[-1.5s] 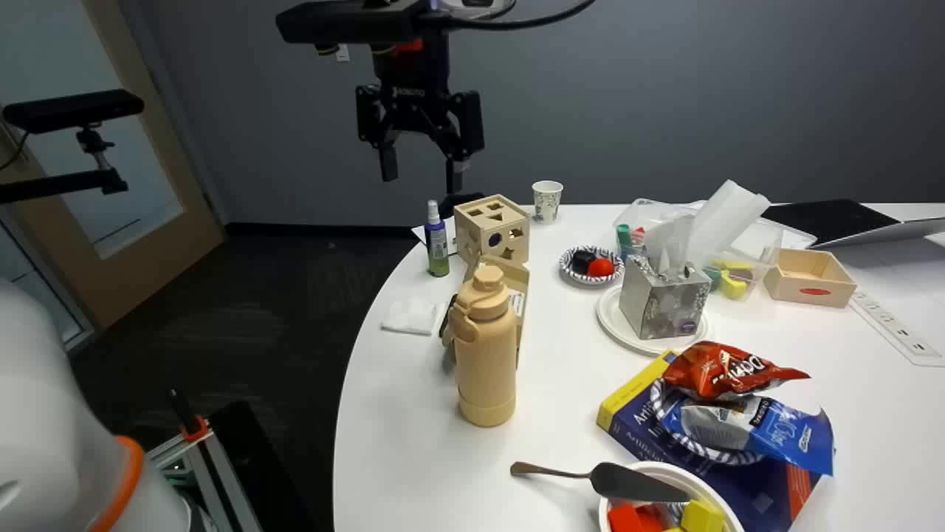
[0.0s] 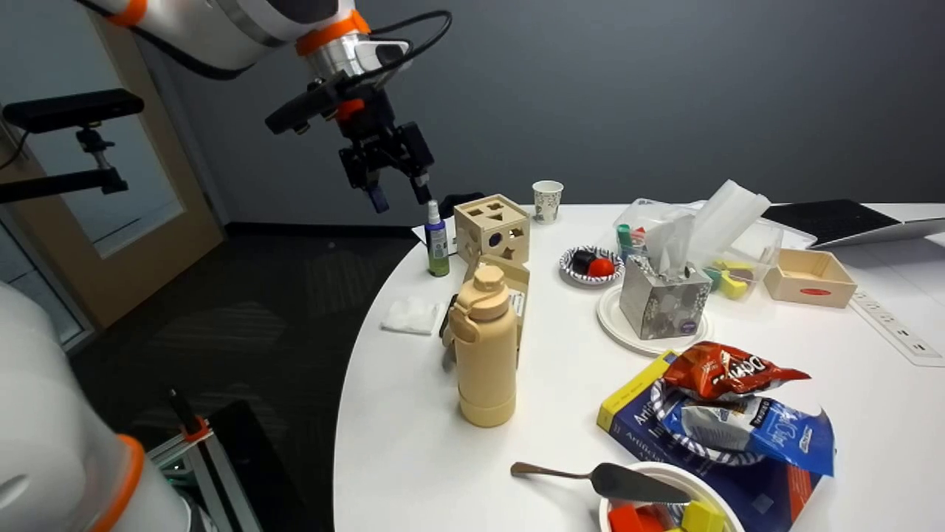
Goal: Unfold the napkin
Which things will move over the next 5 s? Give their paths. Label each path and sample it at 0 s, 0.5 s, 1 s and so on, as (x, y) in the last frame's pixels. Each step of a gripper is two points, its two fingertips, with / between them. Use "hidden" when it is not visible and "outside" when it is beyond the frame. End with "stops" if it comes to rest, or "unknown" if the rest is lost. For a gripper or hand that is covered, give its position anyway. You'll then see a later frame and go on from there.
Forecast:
gripper: (427, 203)/(388, 212) (412, 257)/(379, 267) (386, 273)/(356, 285) (389, 275)/(360, 287) (394, 280)/(365, 291) (405, 299)/(377, 311) (407, 296)/(380, 308) (406, 302)/(392, 308) (399, 307)/(399, 307) (391, 309)/(391, 309) (386, 308)/(386, 308)

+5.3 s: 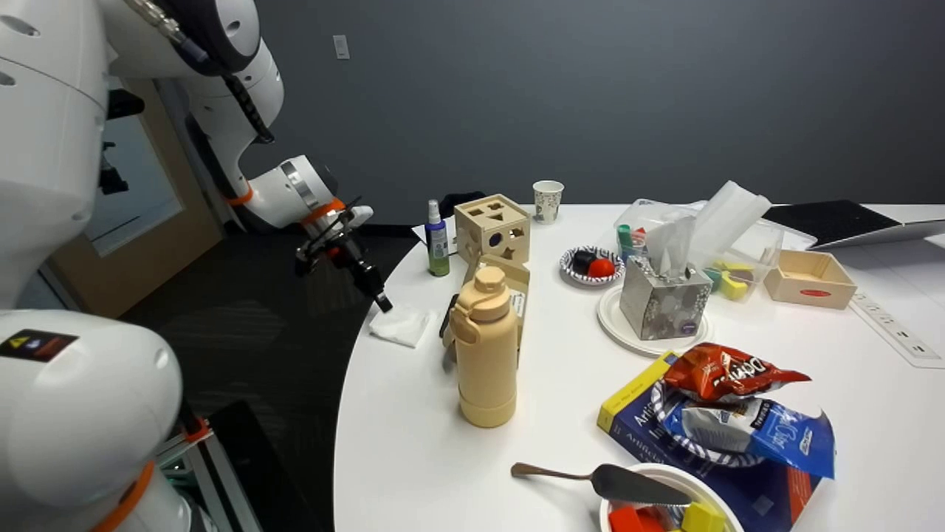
white paper napkin: (399, 325) (400, 326) (398, 330) (396, 334) (393, 339) (388, 348) (385, 359) (384, 355) stops
gripper: (389, 307)/(389, 308) (388, 307)/(388, 307) (385, 309)/(385, 309) (381, 321)/(381, 321) (376, 334)/(376, 334) (369, 342)/(369, 342) (359, 346)/(377, 349) (361, 343)/(388, 341) (359, 347)/(382, 337) (385, 364)/(395, 342) (396, 369)/(397, 342)

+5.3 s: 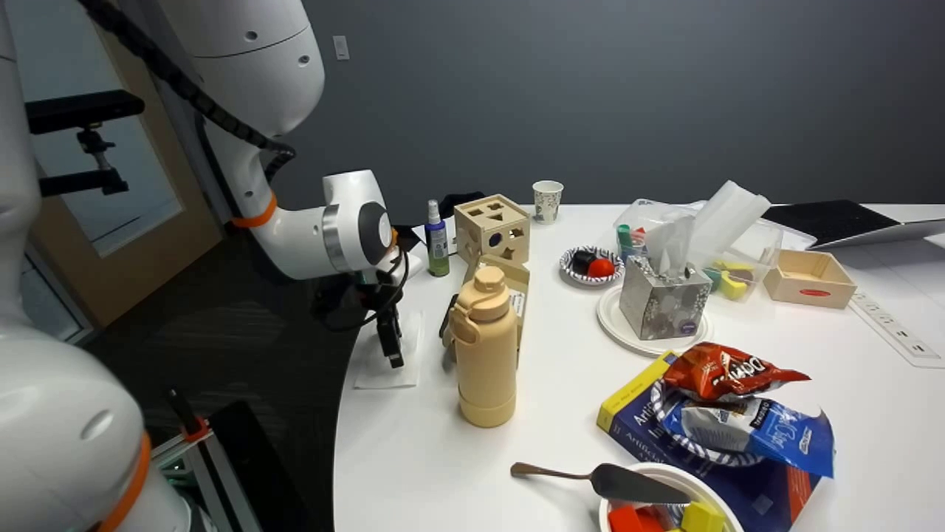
white paper napkin: (388, 350) (388, 350) (390, 353) (397, 340) (404, 326) (410, 313) (404, 312) (403, 321) (407, 324) (400, 321) (393, 332)
gripper: (398, 364)/(396, 338) (398, 355)/(390, 330) (393, 361)/(386, 339) (392, 353)/(390, 346) (403, 340)/(402, 337) (410, 315)/(408, 313) (402, 311)/(400, 308) (402, 326)/(400, 323) (410, 331)/(408, 329) (399, 323)/(397, 321) (393, 333)/(390, 331)

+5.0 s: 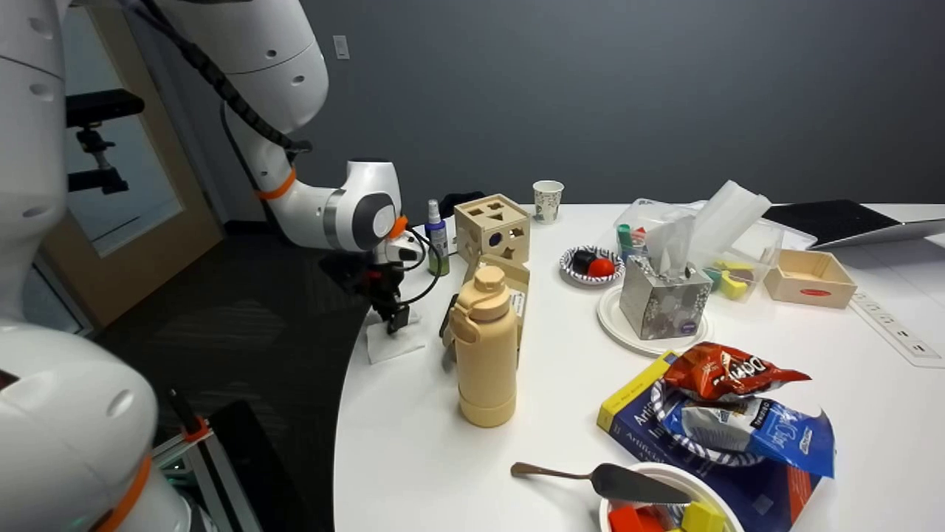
white paper napkin: (393, 332) (401, 348) (418, 350) (411, 351) (390, 378) (393, 390) (406, 390) (394, 384) (384, 388) (397, 362) (409, 336)
gripper: (393, 333)/(390, 331) (399, 349)/(397, 347) (419, 351)/(417, 349) (406, 349)/(404, 346) (389, 377)/(388, 374) (394, 395)/(393, 391) (410, 393)/(409, 389) (391, 382)/(390, 378) (385, 396)/(384, 393) (396, 379)/(395, 376) (414, 343)/(413, 340)

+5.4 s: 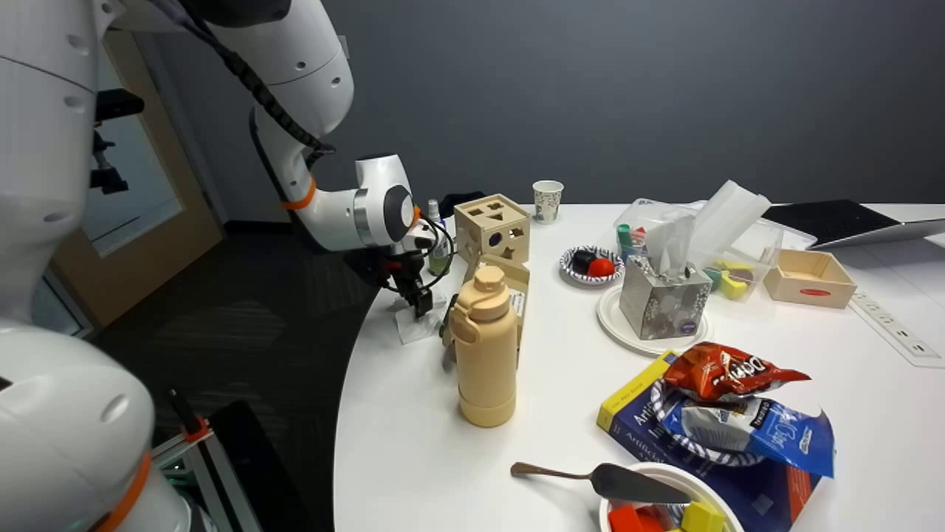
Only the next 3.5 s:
white paper napkin: (419, 315) (414, 302) (416, 308) (414, 328) (410, 348) stops
gripper: (421, 316)/(419, 315) (417, 303)/(414, 302) (417, 309)/(415, 307) (413, 331)/(411, 328) (410, 357)/(400, 344) (412, 362)/(395, 338) (409, 343)/(390, 322) (394, 303)/(375, 289)

